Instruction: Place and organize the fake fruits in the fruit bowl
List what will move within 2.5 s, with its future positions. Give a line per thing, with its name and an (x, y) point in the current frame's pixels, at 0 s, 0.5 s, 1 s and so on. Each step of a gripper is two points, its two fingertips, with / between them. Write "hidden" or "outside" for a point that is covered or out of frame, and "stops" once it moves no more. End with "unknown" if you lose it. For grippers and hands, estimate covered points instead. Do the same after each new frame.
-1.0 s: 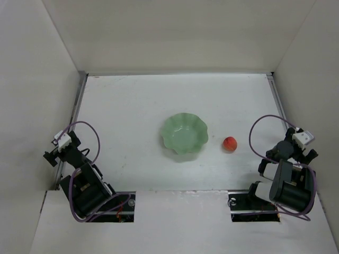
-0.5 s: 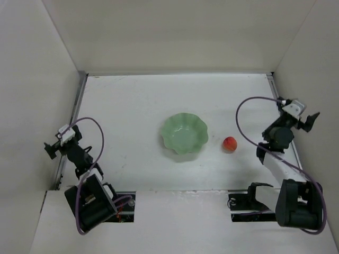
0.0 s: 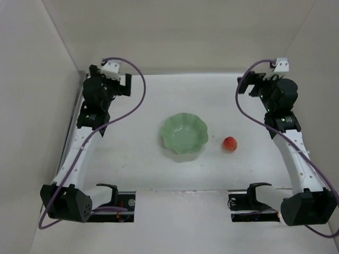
red-orange fake peach: (229, 144) (229, 144) (230, 142) (213, 133) (189, 129) (179, 137)
left gripper: (129, 74)/(112, 74) (155, 103)/(142, 102) (152, 105)/(139, 105) (148, 105)/(135, 106) (144, 106)/(131, 107) (139, 106)/(127, 108)
right gripper: (240, 93)/(252, 95) (220, 137)/(233, 141) (222, 139)/(235, 145) (207, 131)/(219, 136) (203, 124)/(215, 129) (239, 121)/(250, 130)

